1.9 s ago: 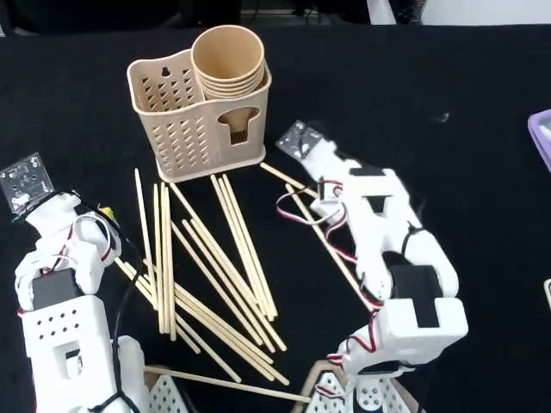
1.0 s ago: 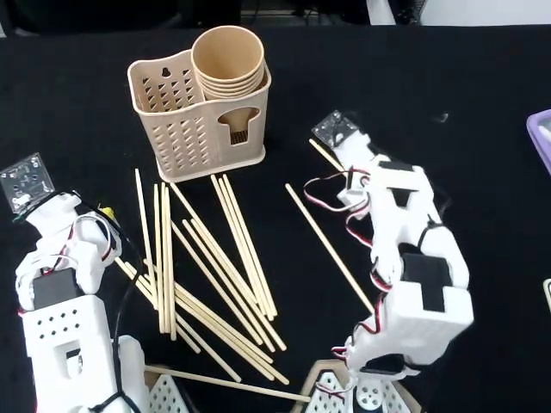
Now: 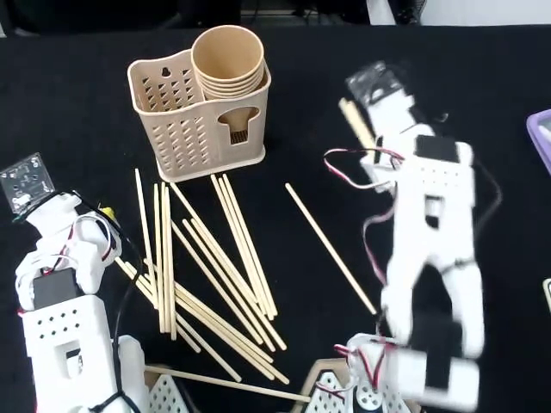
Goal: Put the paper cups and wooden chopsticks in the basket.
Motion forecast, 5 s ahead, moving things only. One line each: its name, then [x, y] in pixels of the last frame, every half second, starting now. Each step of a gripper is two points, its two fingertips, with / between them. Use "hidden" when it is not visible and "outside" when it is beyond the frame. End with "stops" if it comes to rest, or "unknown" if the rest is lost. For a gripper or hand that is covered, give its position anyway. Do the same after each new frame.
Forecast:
wooden chopstick: [381, 163] [255, 96] [153, 42] [146, 45] [157, 92] [162, 121] stops
wooden chopstick: [386, 164] [259, 96] [156, 42] [150, 45] [163, 87] [164, 106] stops
right gripper: [375, 158]/[386, 153] [243, 82]/[257, 75] [136, 19]/[151, 11] [126, 10]/[140, 4] [157, 65]/[179, 56] [221, 140]/[248, 126] [243, 231]/[268, 218] [241, 220]/[264, 212] [239, 222]/[261, 213] [232, 225]/[254, 214] [228, 231]/[250, 219]

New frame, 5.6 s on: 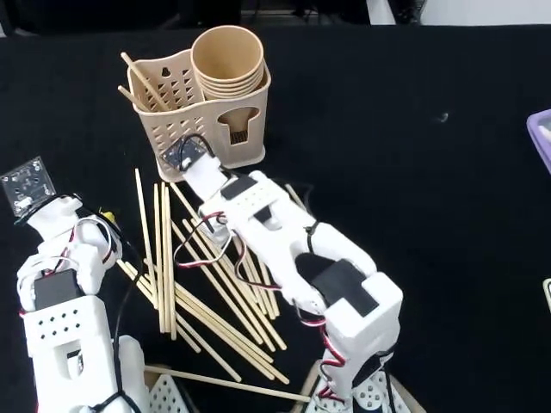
wooden chopstick: [252, 245] [258, 244] [264, 242] [265, 241] [267, 240] [274, 237] [279, 234] [280, 234] [273, 223] [225, 177] [176, 130]
wooden chopstick: [246, 250] [253, 252] [260, 255] [262, 254] [264, 250] [271, 244] [277, 239] [276, 238] [269, 226] [221, 179] [173, 133]
wooden chopstick: [238, 245] [242, 247] [246, 250] [247, 249] [250, 246] [260, 242] [267, 240] stops
right gripper: [223, 238]/[244, 224] [223, 230]/[245, 215] [224, 222]/[246, 207] [223, 225]/[246, 209] [225, 228]/[248, 212] [233, 221]/[254, 205] [239, 215]/[257, 201] [239, 214]/[251, 204] [229, 194]/[238, 186] [194, 143]/[212, 134] [160, 92]/[185, 83]

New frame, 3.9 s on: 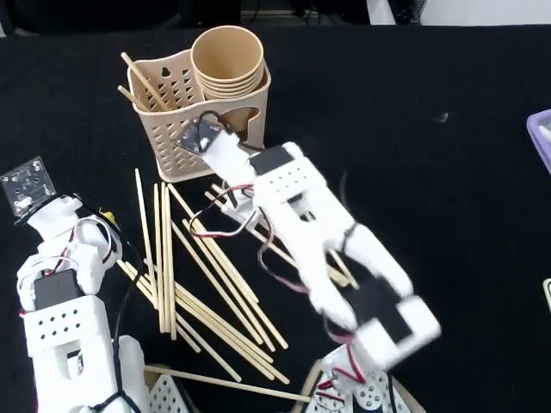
wooden chopstick: [282, 232] [234, 186] [186, 139] [138, 93] [167, 100] stops
wooden chopstick: [279, 235] [231, 189] [182, 143] [134, 96] [156, 116] [153, 110] [151, 103] stops
wooden chopstick: [331, 249] [331, 249] [331, 249] [331, 249] [331, 249] [331, 249] [331, 249] [315, 260] [305, 265] [300, 268] [297, 272]
right gripper: [236, 204]/[244, 196] [201, 153]/[217, 145] [166, 102]/[190, 93] [132, 52]/[164, 41] [257, 153]/[285, 140] [307, 219]/[333, 208] [307, 229]/[330, 218] [289, 247]/[311, 231] [275, 259]/[295, 243] [271, 260]/[286, 247] [269, 259]/[280, 249]

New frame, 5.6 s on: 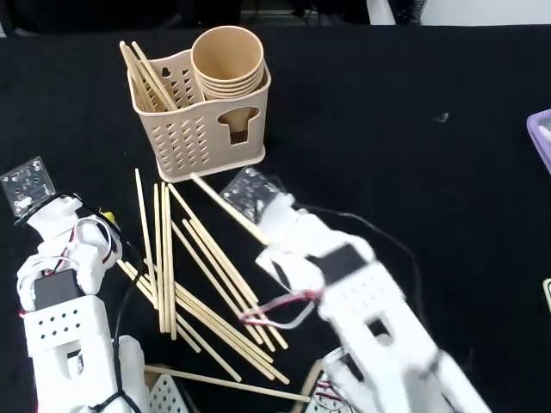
wooden chopstick: [158, 120] [158, 120] [158, 120] [158, 120] [159, 119] [158, 113] [157, 107] stops
wooden chopstick: [264, 240] [217, 106] [171, 41] [153, 46] [160, 80] [165, 98] stops
wooden chopstick: [297, 268] [234, 135] [178, 61] [159, 57] hidden hidden [202, 114] stops
wooden chopstick: [214, 244] [214, 244] [214, 244] [214, 244] [214, 244] [214, 244] [215, 242] [218, 240] [220, 237] [233, 238] hidden
wooden chopstick: [238, 285] [238, 285] [238, 285] [238, 285] [238, 285] [238, 285] [242, 282] [251, 275] [260, 268] [265, 264] [265, 264]
wooden chopstick: [170, 263] [170, 263] [170, 263] [170, 263] [170, 263] [170, 263] [175, 261] [188, 257] [202, 252] [212, 249] [224, 253]
right gripper: [266, 245]/[274, 237] [221, 127]/[236, 117] [156, 29]/[173, 24] [134, 24]/[152, 20] [155, 53]/[178, 42] [189, 157]/[214, 143] [211, 251]/[233, 238] [214, 248]/[232, 237] [218, 246]/[230, 236] [228, 249]/[241, 237] [219, 251]/[239, 236]

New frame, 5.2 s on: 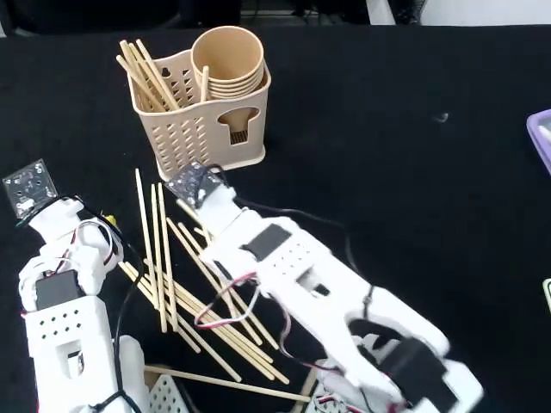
wooden chopstick: [265, 264] [265, 264] [255, 270] [245, 248] [200, 103] [157, 59] [152, 74] [158, 105] [160, 117] stops
wooden chopstick: [231, 256] [216, 254] [217, 252] [215, 227] [181, 73] [146, 41] [147, 57] [156, 84] [160, 96] stops
wooden chopstick: [167, 257] [167, 257] [165, 257] [165, 257] [165, 257] [165, 257] [165, 257] [165, 257] [165, 257] [161, 257] [146, 256]
wooden chopstick: [158, 258] [158, 258] [158, 258] [158, 258] [158, 258] [158, 258] [158, 258] [158, 258] [158, 258] [155, 258] [140, 257]
left gripper: [99, 221]/[109, 218] [99, 221]/[109, 218] [99, 221]/[109, 218] [99, 221]/[109, 218] [99, 221]/[109, 218] [99, 221]/[109, 218] [98, 224]/[113, 221] [97, 227]/[119, 224] [118, 234]/[150, 234] [133, 236]/[168, 235] [134, 231]/[152, 231]
right gripper: [208, 250]/[229, 234] [194, 250]/[215, 235] [198, 247]/[206, 238] [204, 225]/[212, 217] [181, 86]/[194, 77] [126, 14]/[142, 13] [175, 51]/[194, 47] [250, 114]/[273, 106] [293, 183]/[317, 174] [301, 212]/[325, 205] [301, 212]/[325, 205]

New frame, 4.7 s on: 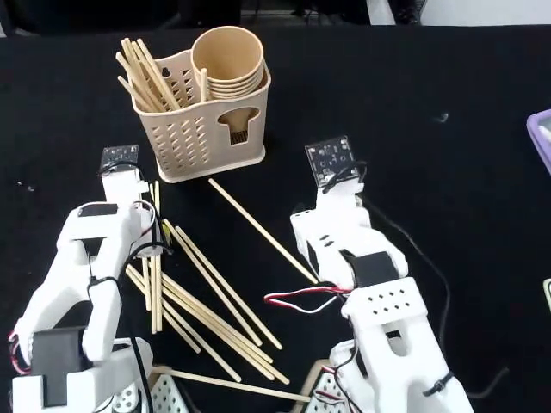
wooden chopstick: [202, 114] [202, 114] [202, 114] [202, 114] [202, 114] [202, 114] [202, 114] [202, 114] [202, 112] [162, 121] [162, 121]
wooden chopstick: [158, 256] [142, 252] [125, 235] [88, 206] [91, 214] [81, 219] hidden hidden [85, 225] stops
wooden chopstick: [152, 258] [137, 253] [121, 235] [82, 198] [73, 174] [48, 128] [88, 65] [127, 41] [159, 63] [167, 95] [167, 95]
wooden chopstick: [143, 239] [135, 235] [119, 218] [78, 185] [67, 161] [39, 115] [80, 52] [120, 30] [154, 55] [158, 96] [158, 96]
left gripper: [134, 234]/[166, 232] [132, 227]/[148, 226] [117, 209]/[129, 209] [74, 176]/[86, 175] [60, 156]/[71, 152] [30, 110]/[42, 104] [65, 39]/[78, 33] [99, 5]/[113, 3] [123, 34]/[151, 28] [48, 89]/[85, 83] [76, 188]/[106, 189]
right gripper: [301, 212]/[325, 205] [301, 212]/[325, 205] [301, 213]/[325, 206] [300, 214]/[324, 207] [294, 219]/[318, 212] [294, 219]/[318, 212] [294, 219]/[318, 212] [294, 219]/[318, 212] [294, 219]/[318, 212] [294, 219]/[318, 212] [286, 220]/[310, 213]

